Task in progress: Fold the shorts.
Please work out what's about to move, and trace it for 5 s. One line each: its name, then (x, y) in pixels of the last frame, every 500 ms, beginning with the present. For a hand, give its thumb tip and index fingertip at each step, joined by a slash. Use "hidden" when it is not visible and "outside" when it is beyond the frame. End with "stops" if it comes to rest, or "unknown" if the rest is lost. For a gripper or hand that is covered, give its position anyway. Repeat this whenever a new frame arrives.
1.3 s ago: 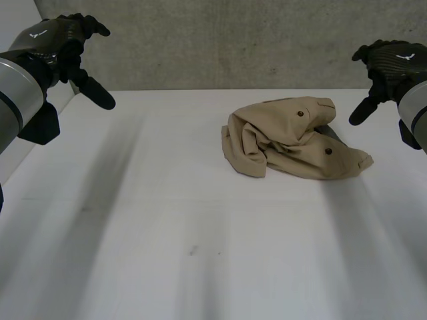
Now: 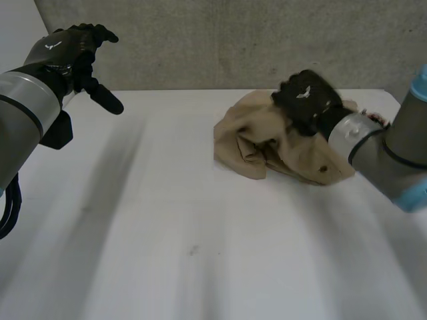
khaki shorts: (282, 138) (276, 162) (270, 187) (262, 203) (225, 87) (217, 164) (219, 194) (219, 194) (217, 194) (215, 195) (221, 196)
left robot hand: (121, 111)/(117, 40) (147, 136)/(149, 79) (173, 161)/(181, 118) (188, 170)/(198, 147) outside (137, 203)/(145, 171) (119, 196)/(131, 139) (117, 274)/(134, 215) (114, 246)/(129, 198) (111, 219)/(125, 180) (131, 266)/(143, 227)
right robot hand: (298, 130)/(275, 103) (298, 179)/(278, 146) (298, 228)/(282, 190) (300, 248)/(284, 211) outside (297, 231)/(275, 188) (308, 217)/(285, 159) (308, 222)/(289, 188) (307, 216)/(291, 190) (306, 210)/(294, 191) (309, 204)/(296, 182)

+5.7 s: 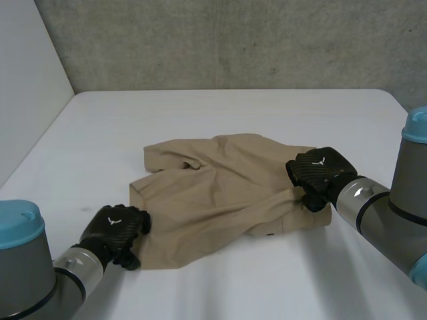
khaki shorts: (221, 196) (222, 194) (212, 101) (237, 131) (237, 109) (232, 145) (227, 181) (226, 215) stops
left robot hand: (137, 266)/(147, 231) (133, 260)/(144, 240) (39, 31)/(45, 17) (103, 53)/(108, 38) (121, 53)/(126, 39) (122, 151)/(132, 131) (123, 249)/(138, 223) (131, 227)/(154, 179) (165, 165)/(179, 141) (164, 171)/(174, 155) (136, 189)/(155, 161)
right robot hand: (308, 206)/(295, 184) (309, 205)/(297, 183) (368, 70)/(351, 43) (339, 76)/(323, 47) (325, 71)/(314, 50) (319, 149)/(303, 127) (314, 226)/(293, 203) (343, 260)/(313, 233) (339, 263)/(308, 235) stops

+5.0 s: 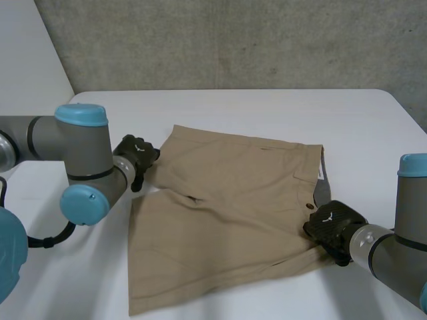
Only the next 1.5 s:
khaki shorts: (223, 215) (224, 209) (225, 206) (226, 203)
left robot hand: (136, 189)/(155, 161) (143, 260)/(161, 209) (148, 295)/(158, 268) (153, 270)/(164, 241)
right robot hand: (339, 262)/(309, 234) (323, 225)/(309, 205) (320, 219)/(306, 200) (320, 210)/(307, 190)

